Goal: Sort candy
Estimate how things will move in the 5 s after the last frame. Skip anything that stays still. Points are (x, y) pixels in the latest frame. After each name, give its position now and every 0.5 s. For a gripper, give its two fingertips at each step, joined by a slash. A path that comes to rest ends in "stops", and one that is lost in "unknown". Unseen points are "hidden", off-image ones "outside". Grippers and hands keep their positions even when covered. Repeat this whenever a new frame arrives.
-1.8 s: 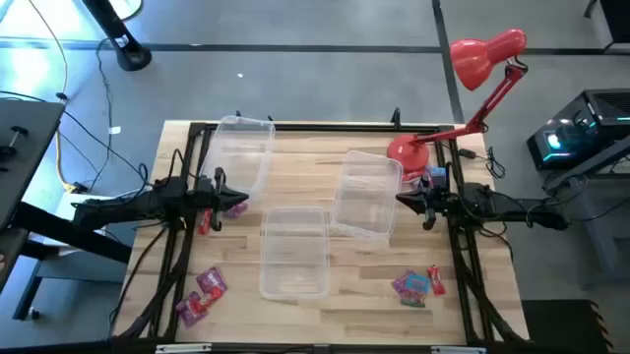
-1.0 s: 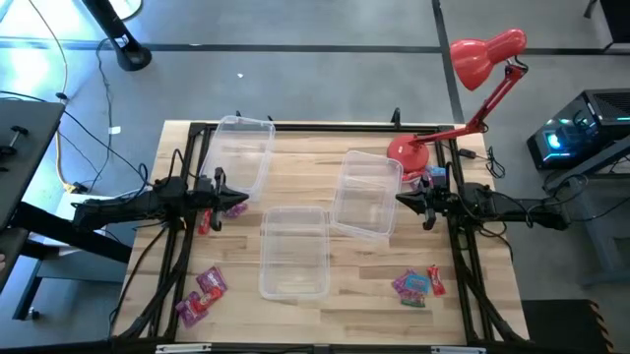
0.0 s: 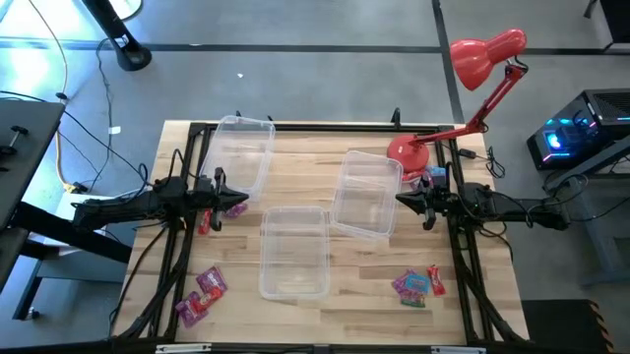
robot's left gripper: (249, 197)/(249, 197) (248, 197)/(248, 197) (248, 197)/(248, 197) (249, 197)/(249, 197) (248, 196)/(248, 196) (222, 162)/(222, 162) (221, 161)/(221, 161) (234, 140)/(234, 140) (246, 167)/(246, 167) (260, 228)/(260, 228) (291, 225)/(291, 225)
robot's right gripper: (396, 196)/(396, 196) (396, 196)/(396, 196) (396, 196)/(396, 196) (396, 196)/(396, 196) (396, 197)/(396, 196) (396, 196)/(396, 196) (396, 196)/(396, 196) (446, 150)/(446, 150) (445, 144)/(445, 144) (392, 151)/(392, 151) (378, 152)/(378, 152)

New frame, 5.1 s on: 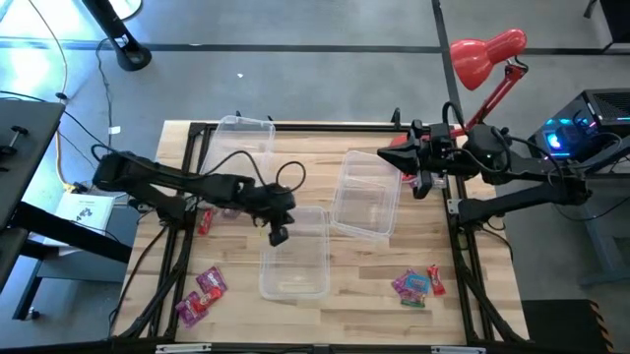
clear plastic container: (294, 253) (294, 210) (295, 183) (295, 182) (295, 182) (281, 178) stops
clear plastic container: (366, 195) (366, 195) (366, 195) (366, 195) (365, 195) (341, 182) stops
clear plastic container: (237, 158) (237, 158) (237, 158) (237, 158) (237, 158) (225, 155) stops
robot's left gripper: (294, 220)/(294, 220) (293, 170)/(293, 170) (297, 144)/(297, 144) (287, 172)/(287, 172) (271, 188)/(271, 188) (255, 194)/(255, 194) (242, 229)/(242, 229) (226, 221)/(229, 225) (223, 215)/(233, 224) (228, 206)/(240, 214) (236, 214)/(239, 215)
robot's right gripper: (378, 152)/(378, 152) (378, 152)/(378, 152) (375, 164)/(375, 164) (413, 223)/(413, 223) (396, 209)/(396, 209) (371, 186)/(371, 186) (379, 164)/(379, 164) stops

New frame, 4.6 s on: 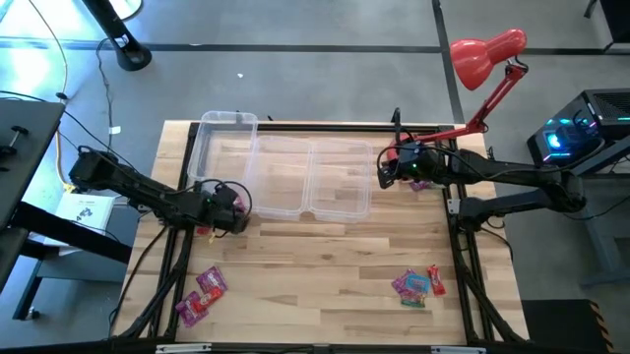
purple candy packet: (233, 205) (241, 202) (248, 200) (251, 194) (245, 184) (238, 173) stops
purple candy packet: (212, 282) (212, 282) (212, 282) (212, 282) (212, 282) (212, 282) (211, 284) (210, 287) (210, 289) (218, 275) (222, 266)
robot's left gripper: (227, 205)/(239, 212) (239, 219)/(240, 219) (245, 238)/(245, 239) (239, 162)/(239, 162) (208, 150)/(216, 154) (238, 202)/(243, 210) (214, 253)/(221, 265) (208, 265)/(215, 277) (215, 274)/(216, 276) (233, 236)/(233, 236) (231, 254)/(233, 258)

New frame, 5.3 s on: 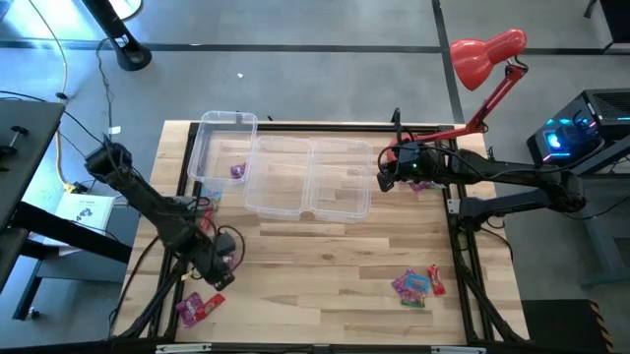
purple candy packet: (222, 265) (222, 265) (219, 233) (215, 201) (218, 177) (228, 173) stops
robot's left gripper: (219, 264)/(224, 273) (216, 260)/(225, 271) (224, 261)/(225, 262) (231, 179)/(231, 179) (206, 153)/(214, 157) (227, 205)/(237, 214) (199, 271)/(206, 284) (193, 288)/(199, 301) (190, 297)/(192, 302) (192, 304)/(193, 308) (189, 321)/(193, 329)

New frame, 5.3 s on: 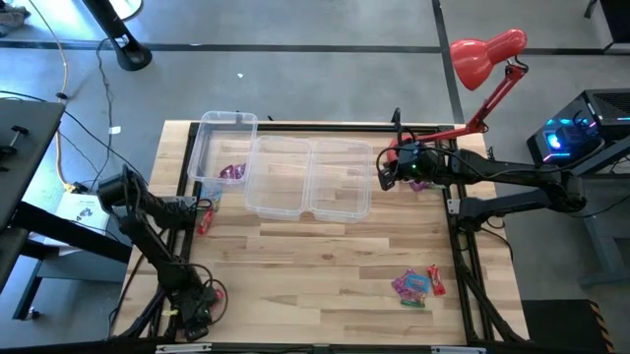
clear plastic container: (279, 177) (279, 177) (279, 177) (273, 187) (273, 185) (279, 169) (281, 165) stops
purple candy packet: (195, 311) (218, 289) (242, 266) (246, 259) (242, 258) (242, 254) (242, 254) (243, 253) (243, 255) (237, 259) (237, 186)
red candy bar: (210, 300) (231, 283) (252, 266) (260, 260) stops
robot's left gripper: (179, 324)/(180, 326) (206, 300)/(206, 300) (239, 262)/(239, 262) (235, 250)/(235, 251) (250, 248)/(253, 256) (251, 240)/(255, 247) (241, 258)/(243, 265) (237, 243)/(240, 251) (234, 244)/(238, 251) (228, 252)/(228, 253) (228, 189)/(228, 189)

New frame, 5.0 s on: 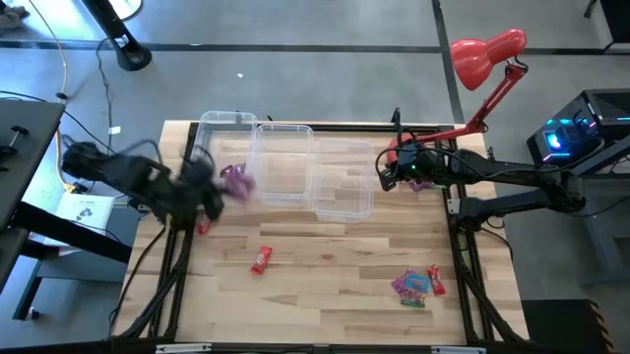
purple candy packet: (237, 186) (229, 174) (233, 163) stops
purple candy packet: (406, 283) (406, 283) (406, 283) (406, 283) (406, 284) (406, 284) (406, 285) (403, 287) (401, 277) (387, 252) (343, 204)
blue candy packet: (415, 290) (415, 290) (415, 290) (415, 290) (415, 290) (415, 291) (415, 292) (416, 301) (417, 306) stops
robot's left gripper: (228, 189)/(228, 189) (209, 158)/(211, 159) (213, 144)/(223, 152) (212, 131)/(222, 137) (223, 135)/(233, 141) (226, 137)/(235, 144) (226, 137)/(235, 144) (226, 137)/(235, 144) (222, 133)/(233, 140) (218, 108)/(225, 116) (251, 133)/(253, 143)
robot's right gripper: (387, 166)/(387, 166) (387, 166)/(387, 166) (376, 173)/(377, 172) (408, 253)/(413, 246) (412, 267)/(420, 264) (411, 268)/(419, 265) (411, 272)/(419, 270) (406, 283)/(414, 280) (411, 276)/(411, 276) (389, 246)/(389, 246) (335, 182)/(335, 182)

